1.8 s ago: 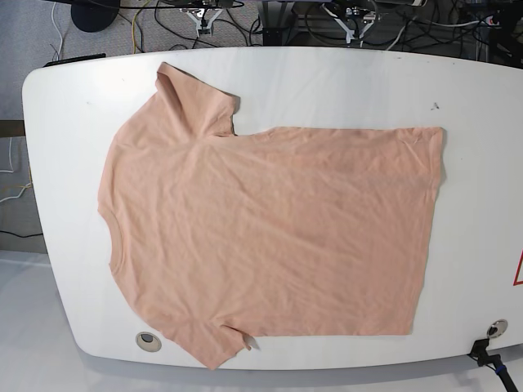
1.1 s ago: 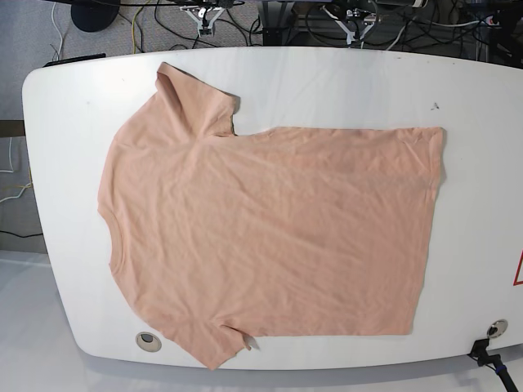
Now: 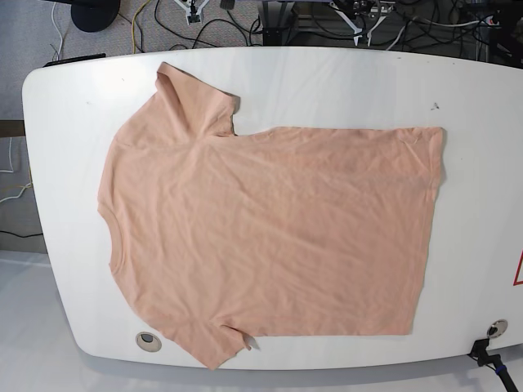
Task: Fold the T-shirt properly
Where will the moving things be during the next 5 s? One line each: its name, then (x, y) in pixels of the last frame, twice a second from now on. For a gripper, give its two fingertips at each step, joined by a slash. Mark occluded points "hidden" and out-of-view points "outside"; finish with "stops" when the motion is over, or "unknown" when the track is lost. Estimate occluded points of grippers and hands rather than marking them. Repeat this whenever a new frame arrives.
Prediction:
robot's left gripper: (354, 16)/(354, 16) (358, 15)/(358, 15) (364, 8)/(364, 8) outside (396, 7)/(395, 7) (410, 34)/(410, 33) (409, 81)/(409, 81) (407, 109)/(400, 105) (415, 113)/(405, 107) stops
robot's right gripper: outside outside outside outside outside (104, 27)/(104, 27) (94, 73)/(94, 73) (88, 93)/(80, 95) (97, 91)/(87, 94) (109, 102)/(91, 107) (130, 122)/(115, 126)

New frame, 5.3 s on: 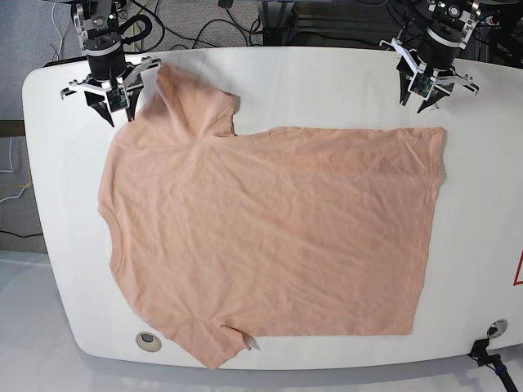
robot's left gripper: (417, 112)/(405, 106) (419, 121)/(407, 115) (427, 142)/(414, 136) (429, 136)/(417, 130) (446, 142)/(423, 133) (459, 142)/(435, 134) (461, 143)/(437, 136) (461, 143)/(437, 136) (461, 143)/(437, 136) (461, 143)/(437, 136) (479, 146)/(456, 142)
robot's right gripper: (128, 122)/(113, 126) (129, 146)/(114, 150) (126, 169)/(111, 172) (140, 149)/(126, 152) (142, 145)/(129, 144) (145, 117)/(138, 112) (155, 80)/(149, 74) (158, 72)/(153, 66) (171, 88)/(166, 82) (175, 80)/(175, 80) (178, 79)/(178, 78)

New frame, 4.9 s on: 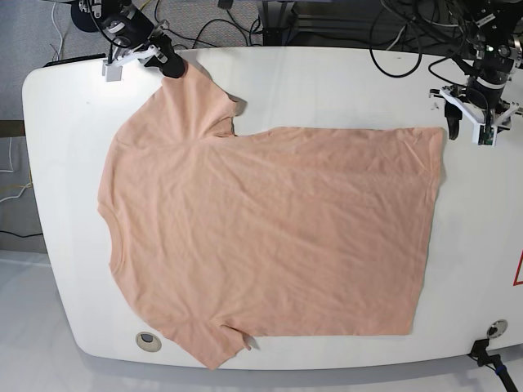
peach T-shirt: (259, 225) (259, 225) (259, 225) (259, 225) (259, 225) (262, 219) (268, 206) (271, 204) (271, 213) (271, 228) (270, 236)
robot's left gripper: (476, 145)/(453, 141) (467, 131)/(446, 129) (450, 132)/(430, 130) (443, 136)/(423, 135) (440, 144)/(421, 143) (424, 142)/(424, 142) (433, 99)/(433, 99) (434, 160)/(433, 160) (421, 179)/(421, 179) (423, 216)/(422, 216) (429, 215)/(429, 215)
robot's right gripper: (178, 79)/(178, 79) (178, 82)/(178, 81) (178, 81)/(178, 81) (178, 81)/(178, 81) (178, 81)/(178, 81) (179, 85)/(178, 85) (188, 60)/(188, 60) (173, 106)/(173, 106) (159, 160)/(159, 160) (164, 209)/(164, 209) (160, 242)/(160, 242)

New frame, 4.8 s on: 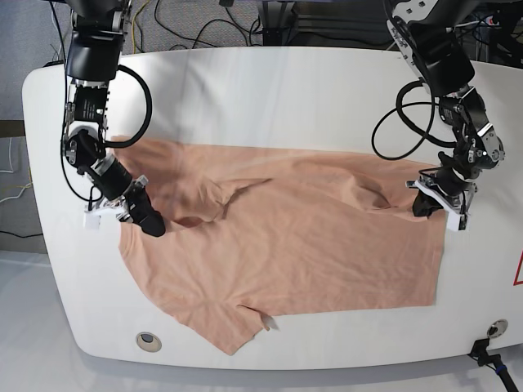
robot's left gripper: (420, 218)/(420, 218) (428, 221)/(428, 221) (433, 224)/(427, 224) (456, 228)/(439, 225) (449, 219)/(431, 214) (448, 216)/(431, 211) (444, 213)/(426, 208) (455, 214)/(431, 206) (455, 209)/(431, 200) (454, 203)/(430, 194) (470, 200)/(445, 193)
robot's right gripper: (159, 236)/(158, 236) (162, 238)/(161, 238) (159, 251)/(155, 246) (168, 262)/(145, 251) (198, 229)/(160, 237) (179, 233)/(178, 233) (177, 247)/(176, 247) (156, 206)/(131, 207) (112, 180)/(88, 178) (124, 165)/(102, 163) (121, 165)/(120, 165)

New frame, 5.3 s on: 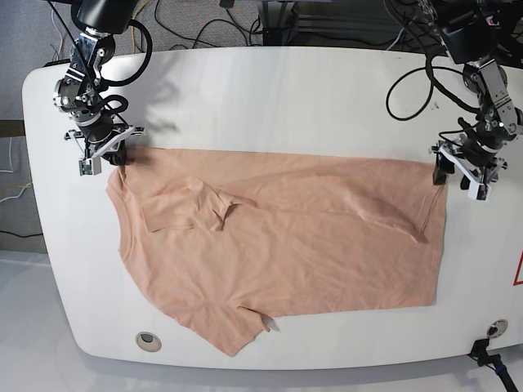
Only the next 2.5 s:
peach T-shirt: (270, 237) (274, 217) (277, 198) (279, 185) (282, 176) (284, 167)
robot's left gripper: (462, 192)/(439, 187) (444, 183)/(430, 180) (440, 149)/(439, 149) (448, 100)/(447, 100) (453, 101)/(448, 98) (464, 133)/(443, 122)
robot's right gripper: (121, 165)/(120, 165) (122, 165)/(120, 165) (128, 138)/(126, 138) (135, 78)/(133, 78) (135, 78)/(132, 78) (136, 90)/(118, 94)

